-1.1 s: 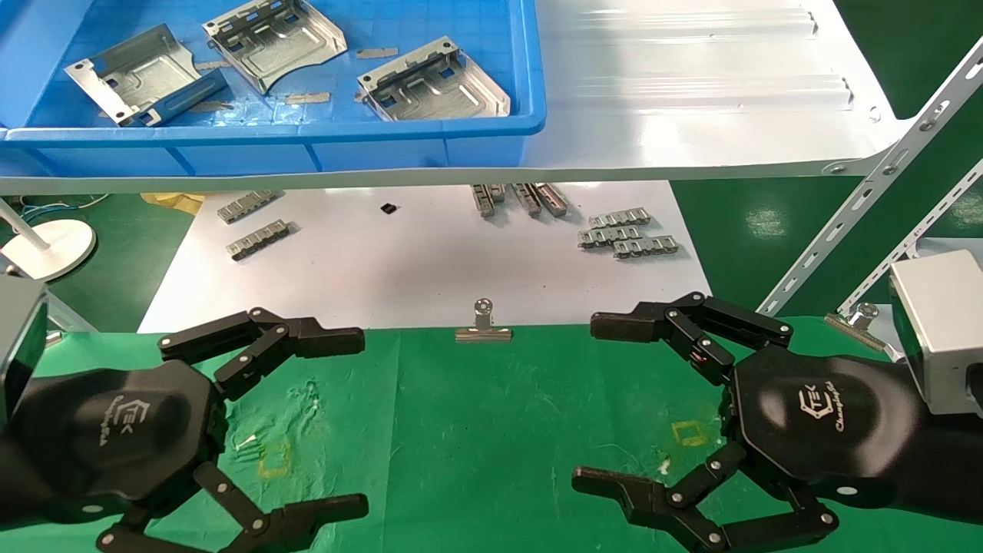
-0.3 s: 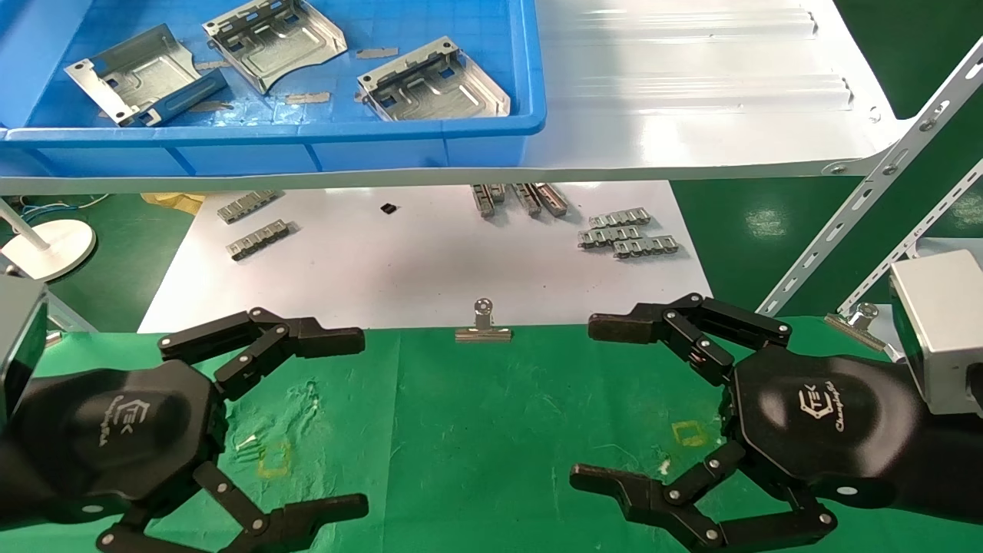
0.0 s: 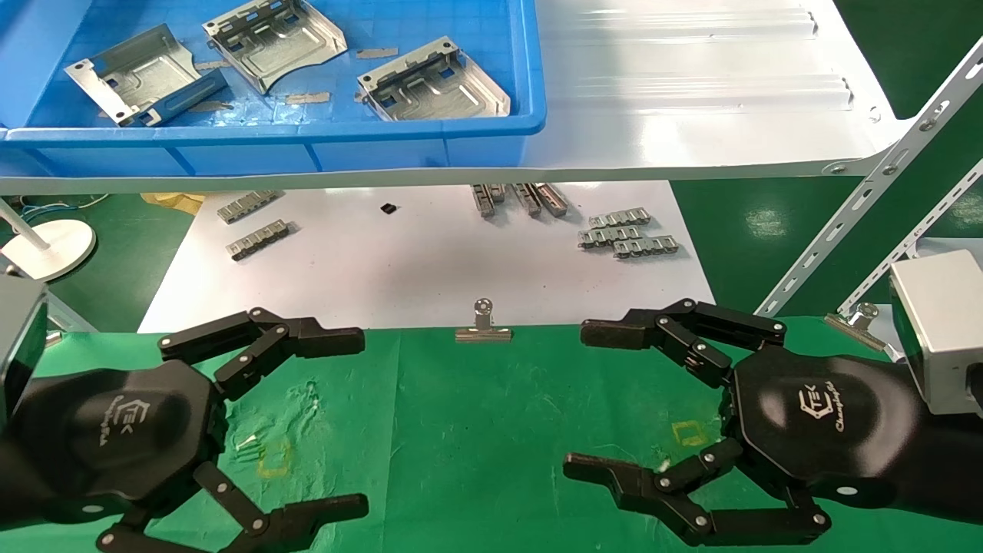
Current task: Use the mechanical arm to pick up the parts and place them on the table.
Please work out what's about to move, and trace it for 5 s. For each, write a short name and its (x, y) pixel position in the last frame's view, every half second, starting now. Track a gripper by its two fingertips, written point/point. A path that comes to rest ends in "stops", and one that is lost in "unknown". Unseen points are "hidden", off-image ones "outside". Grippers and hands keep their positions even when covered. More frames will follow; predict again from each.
stamped silver metal bracket: (275, 41) (275, 41) (275, 41) (275, 41) (275, 41) (275, 41) (275, 41) (291, 39) (307, 36) (350, 29) (331, 129)
robot's left gripper: (361, 488)/(360, 354) (361, 488)/(360, 354) (358, 480)/(356, 344) (353, 205)/(326, 106) outside outside (276, 9)/outside (271, 17)/outside (280, 1)/outside outside (318, 85)/(314, 73)
robot's right gripper: (627, 451)/(630, 344) (614, 426)/(618, 361) (608, 401)/(610, 380) (608, 393)/(609, 387) (608, 393)/(609, 388) (608, 393)/(609, 388) (608, 393)/(609, 388) (608, 393)/(609, 388) (608, 398)/(609, 383) (612, 420)/(615, 365) (624, 447)/(628, 347)

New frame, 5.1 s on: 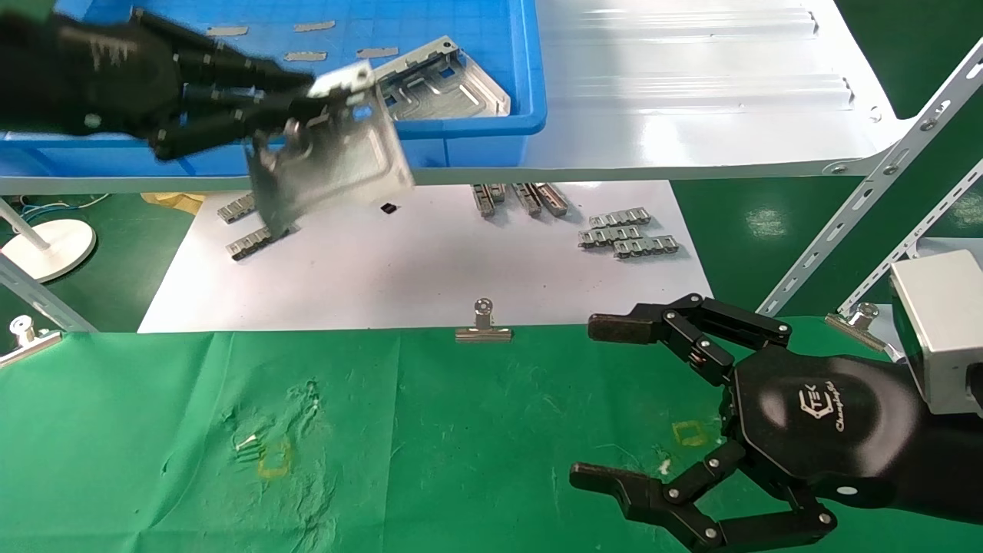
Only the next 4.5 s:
stamped silver metal bracket: (327, 149) (295, 265) (263, 382) (253, 452) (267, 452) stops
robot's left gripper: (303, 114)/(300, 102) (252, 247)/(251, 233) (253, 390)/(255, 378) (268, 411)/(270, 400) (280, 404)/(282, 385) (287, 404)/(281, 360) (304, 413)/(294, 346) (334, 411)/(322, 333) (352, 418)/(341, 327) (360, 453)/(354, 338)

